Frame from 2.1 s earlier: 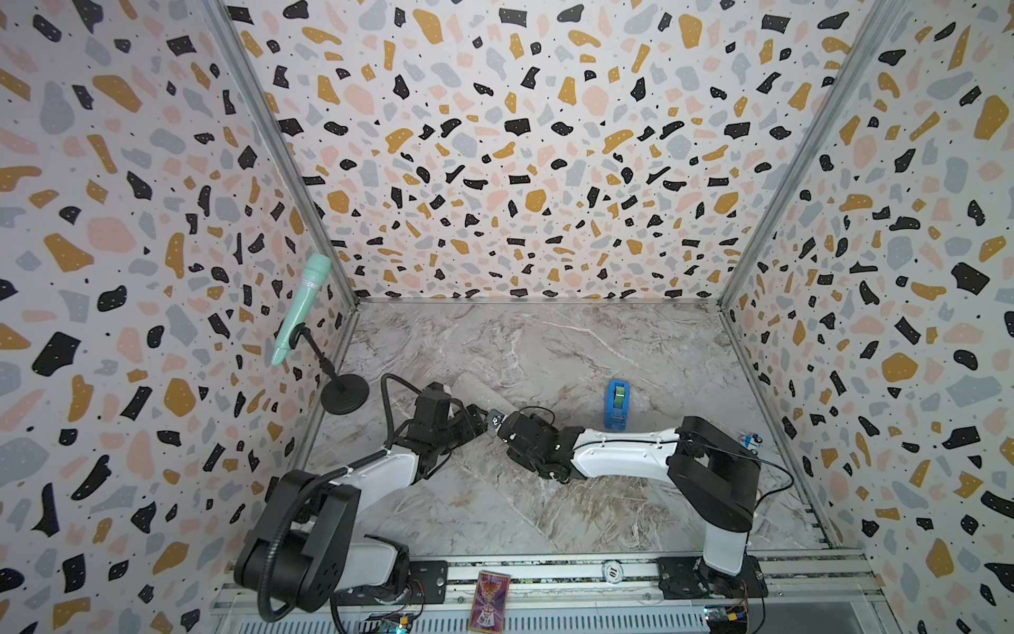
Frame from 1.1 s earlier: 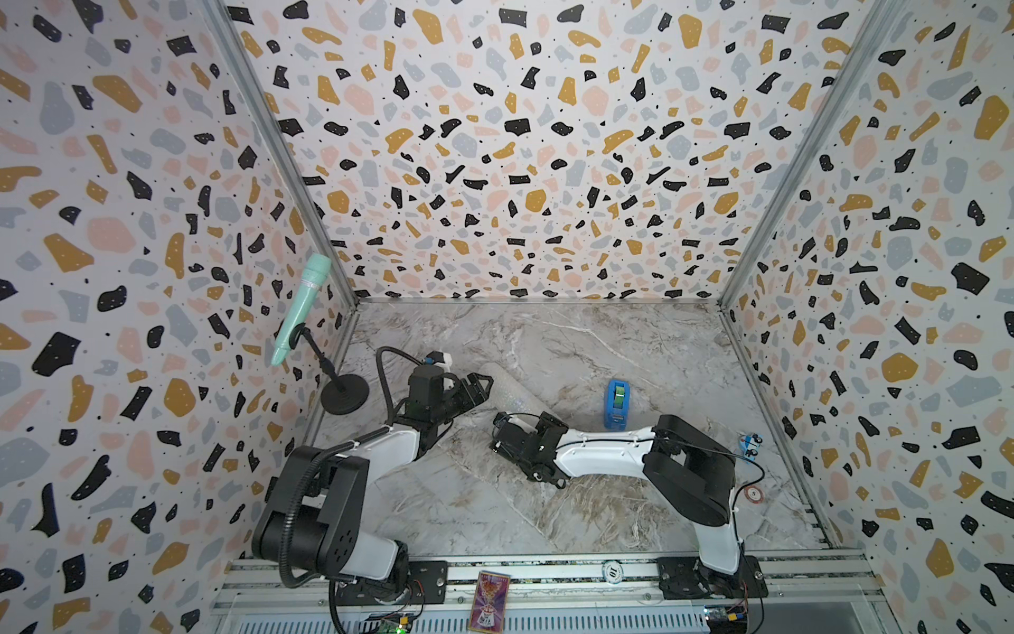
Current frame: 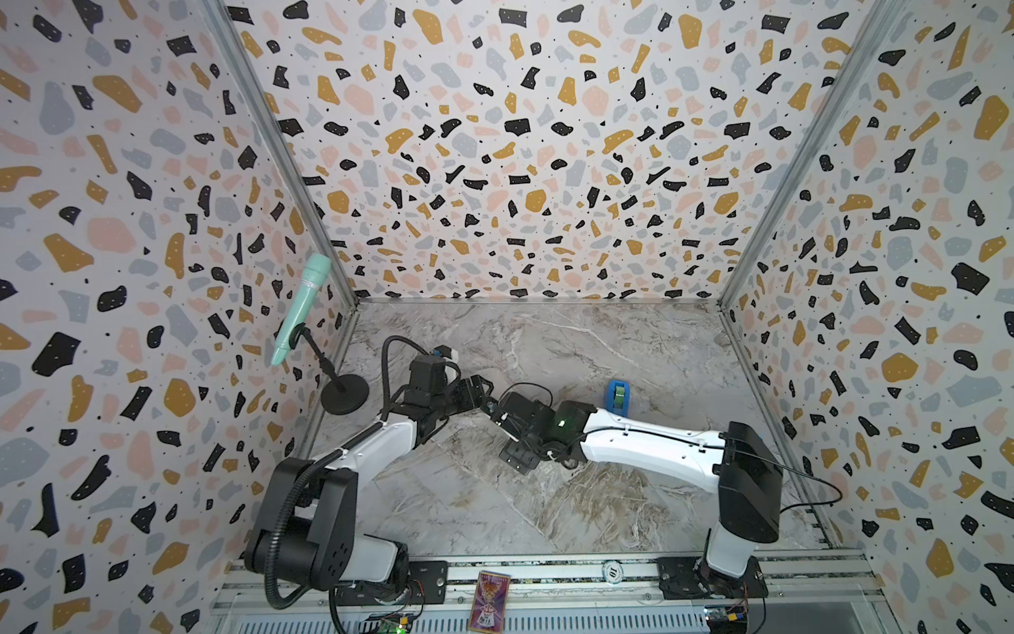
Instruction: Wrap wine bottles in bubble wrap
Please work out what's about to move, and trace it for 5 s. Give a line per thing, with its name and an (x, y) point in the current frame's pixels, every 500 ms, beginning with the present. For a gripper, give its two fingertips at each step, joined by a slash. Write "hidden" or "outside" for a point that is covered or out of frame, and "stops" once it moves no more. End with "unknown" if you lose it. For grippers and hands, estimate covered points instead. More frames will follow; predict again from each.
left gripper: (491, 384)/(490, 403) (523, 366)/(517, 388) (599, 393)/(591, 412) (609, 410)/(603, 424) (617, 417)/(610, 430) (618, 417)/(613, 429) (619, 418)/(614, 428) (613, 416)/(608, 425) stops
right gripper: (501, 455)/(524, 472) (580, 396)/(594, 417) (635, 391)/(646, 407) (626, 409)/(636, 421) (623, 417)/(631, 427) (623, 418)/(631, 428) (621, 420)/(629, 429) (630, 419)/(638, 427) (632, 411)/(639, 420) (619, 409)/(625, 417) (619, 406)/(625, 415)

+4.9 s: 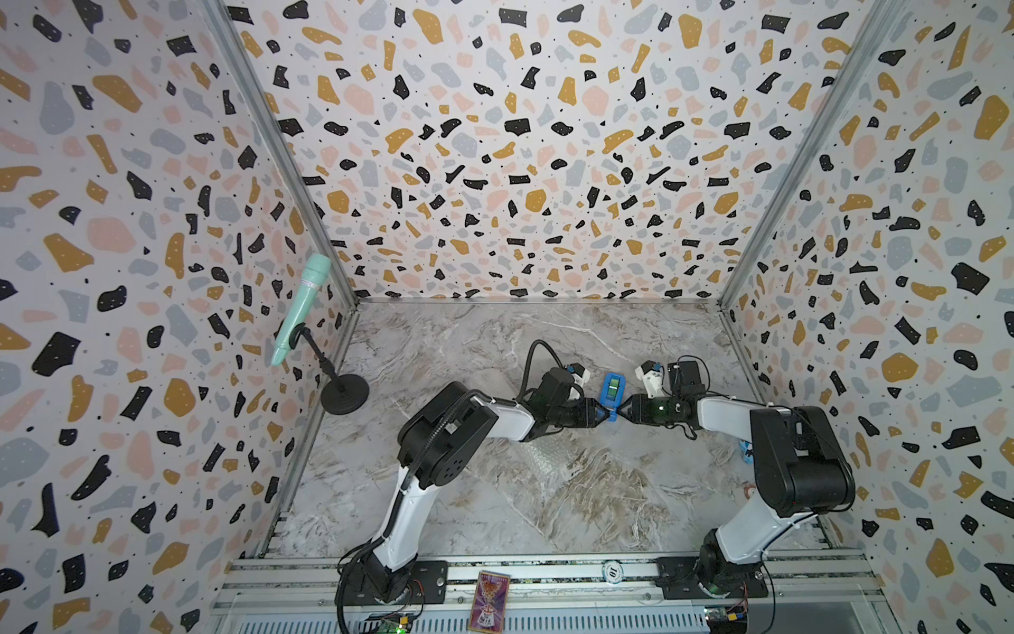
right gripper: (618, 409)/(624, 417) (621, 396)/(628, 405) (625, 384)/(632, 393) (621, 374)/(629, 384) (612, 375)/(620, 385) (610, 374)/(617, 384) (610, 384)/(616, 394) (609, 397)/(616, 407) (608, 411)/(616, 420) stops

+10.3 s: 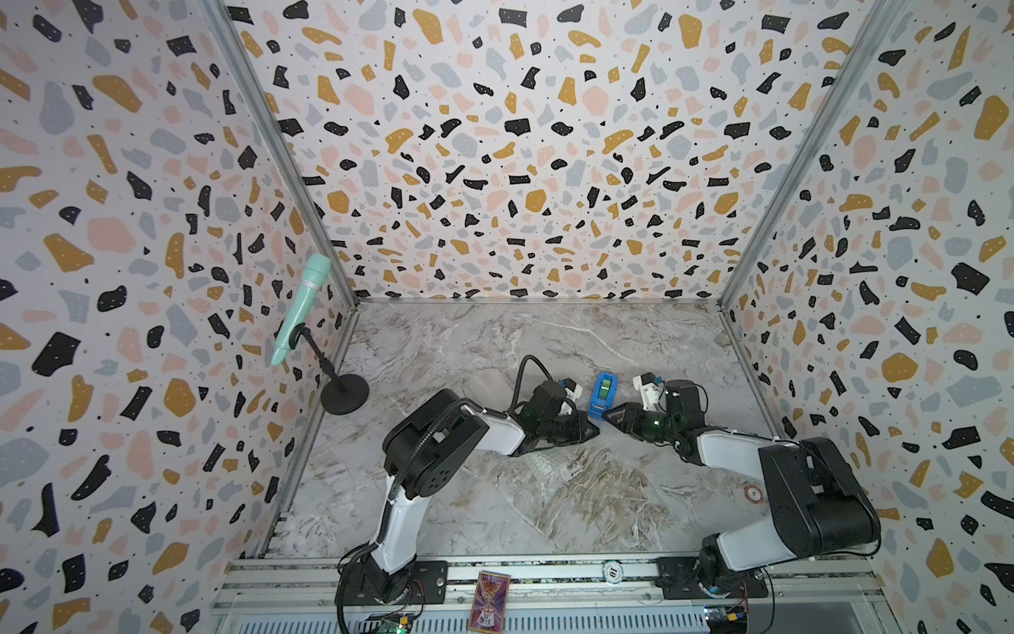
blue tape dispenser: (602, 393) (598, 393) (589, 391) (587, 391) (579, 389) stops
right gripper: (604, 414)/(612, 423) (596, 414)/(604, 422) (592, 412)/(599, 421) (594, 406)/(601, 416) (587, 407)/(595, 416) (582, 403)/(590, 413) (586, 402)/(594, 412) (584, 407)/(593, 416) (581, 413)/(589, 421) (579, 413)/(587, 422) (588, 407)/(597, 418)

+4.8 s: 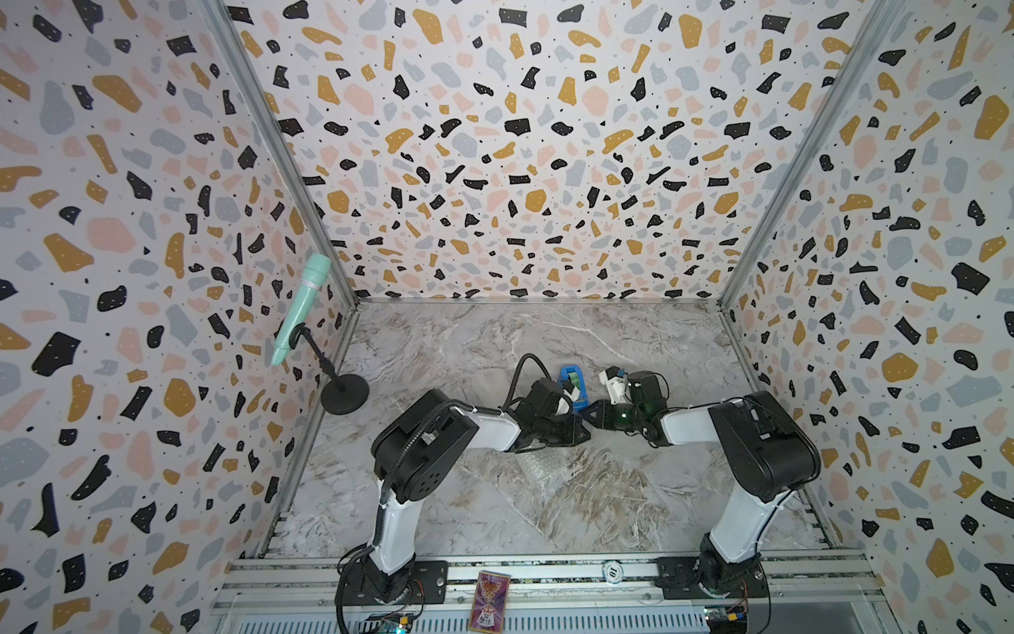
left gripper: (591, 433)/(586, 439) (575, 416)/(566, 427) (536, 397)/(521, 417) (515, 393)/(499, 418) (507, 397)/(493, 422) (505, 402)/(493, 427) (500, 401)/(489, 423) (488, 396)/(478, 411) (486, 390)/(478, 399) (508, 381)/(503, 387) (526, 381)/(521, 387)
right gripper: (578, 412)/(586, 422) (587, 411)/(600, 426) (565, 433)/(589, 454) (589, 402)/(605, 428) (544, 427)/(567, 440) (526, 444)/(552, 449) (521, 445)/(547, 451) (512, 451)/(535, 465) (512, 458)/(533, 477) (519, 463)/(542, 482) (519, 463)/(542, 482)

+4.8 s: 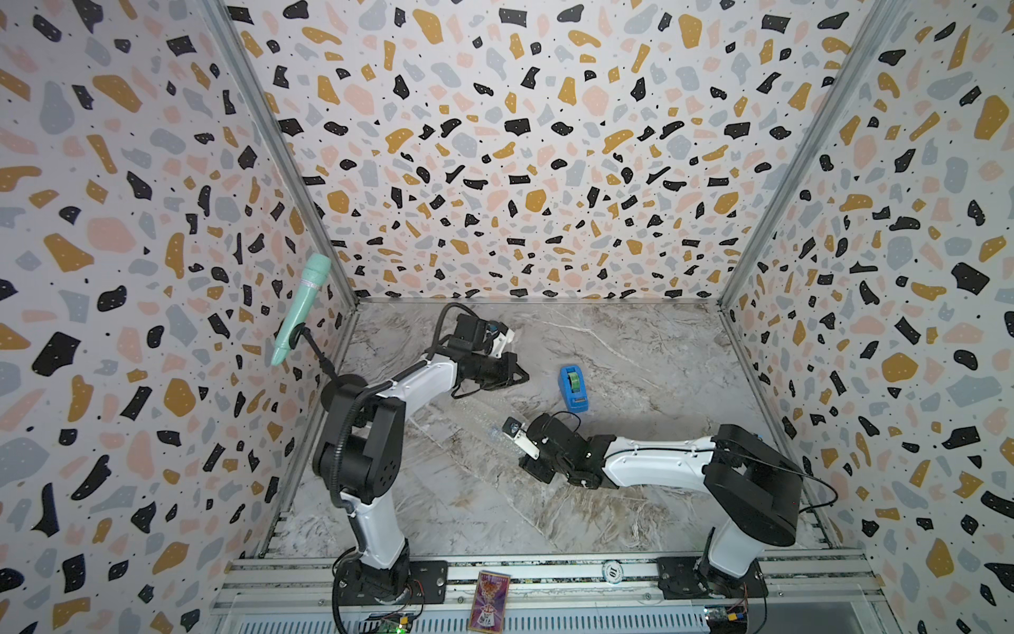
left gripper: (529, 374)/(524, 380) (522, 393)/(517, 398) (516, 408)/(510, 413) (514, 411)/(508, 417) (512, 411)/(507, 418) (514, 412)/(509, 417) (514, 410)/(509, 416) (510, 422)/(504, 427) (505, 434)/(499, 439) (498, 426)/(491, 431) (497, 425)/(491, 430)
right gripper: (518, 463)/(542, 482) (520, 463)/(543, 483) (527, 440)/(549, 461) (534, 407)/(555, 422) (527, 430)/(549, 433) (523, 441)/(549, 444) (520, 450)/(547, 455) (520, 457)/(548, 466) (520, 461)/(550, 475) (509, 465)/(539, 486) (510, 466)/(535, 488)

